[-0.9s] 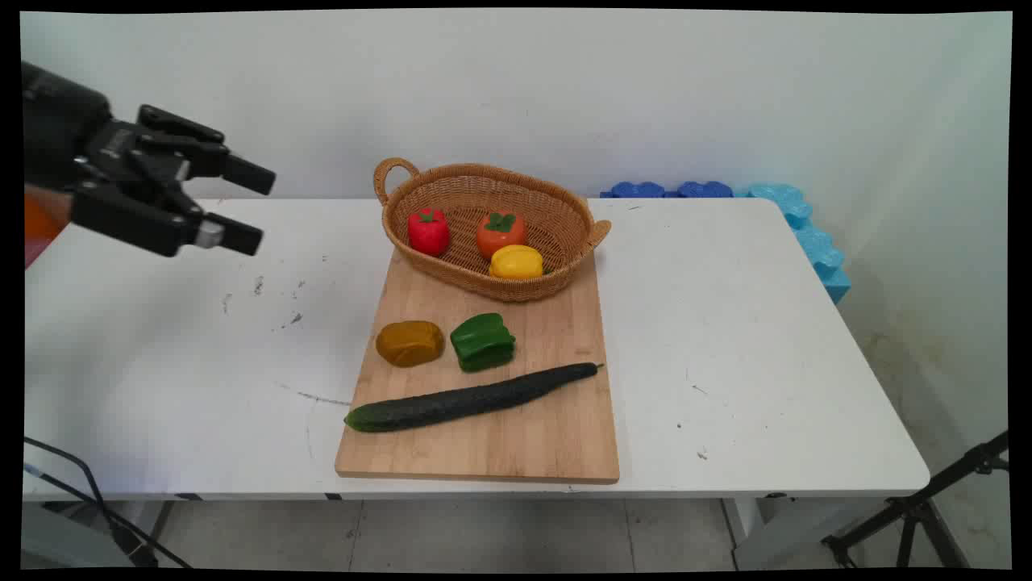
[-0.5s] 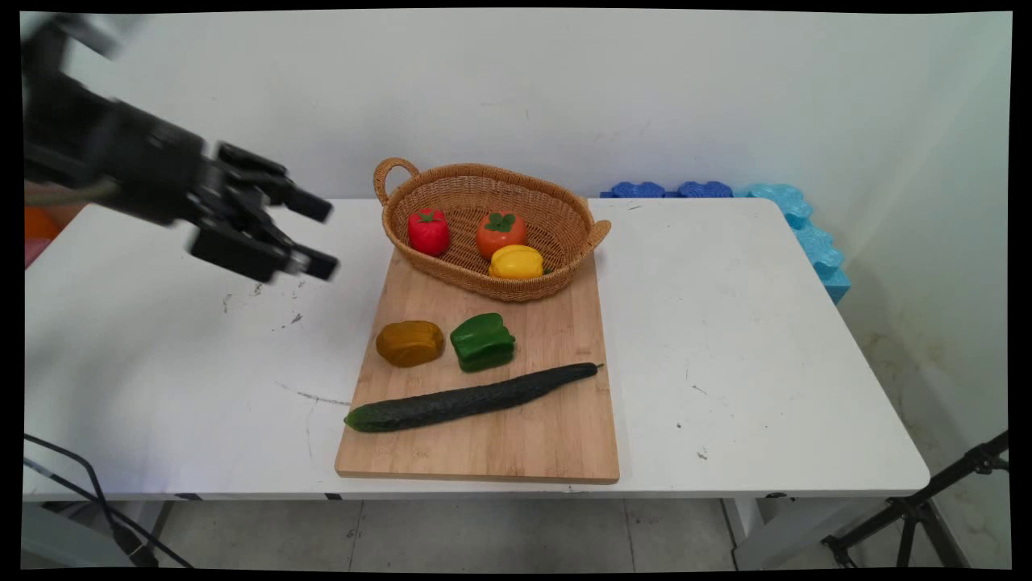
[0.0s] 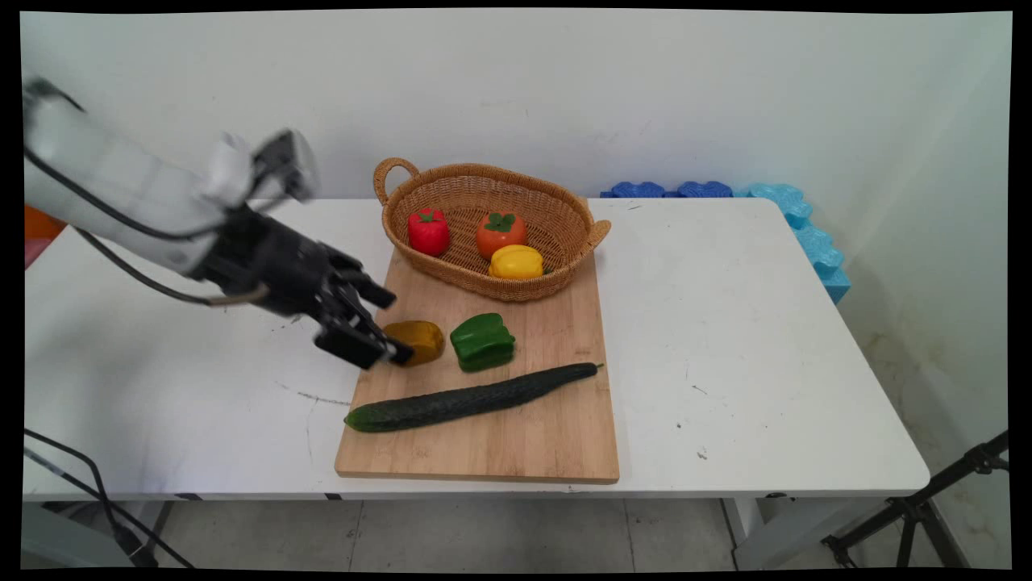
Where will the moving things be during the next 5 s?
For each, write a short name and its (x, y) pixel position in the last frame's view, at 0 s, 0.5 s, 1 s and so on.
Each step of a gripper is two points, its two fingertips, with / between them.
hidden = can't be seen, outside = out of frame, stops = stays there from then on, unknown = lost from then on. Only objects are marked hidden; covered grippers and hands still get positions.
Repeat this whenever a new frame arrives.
long green cucumber: (471, 402) (471, 402) (471, 402) (471, 403) (474, 392) (470, 327) (455, 242) (447, 194) stops
black robot gripper: (393, 300)/(410, 357) (412, 336)/(428, 391) (430, 373)/(447, 426) (444, 394)/(455, 425) (446, 382)/(457, 408) (440, 317)/(449, 343) (428, 234)/(438, 257) (425, 185)/(435, 208) (430, 178)/(440, 200) (440, 179)/(450, 201) (450, 186)/(460, 208)

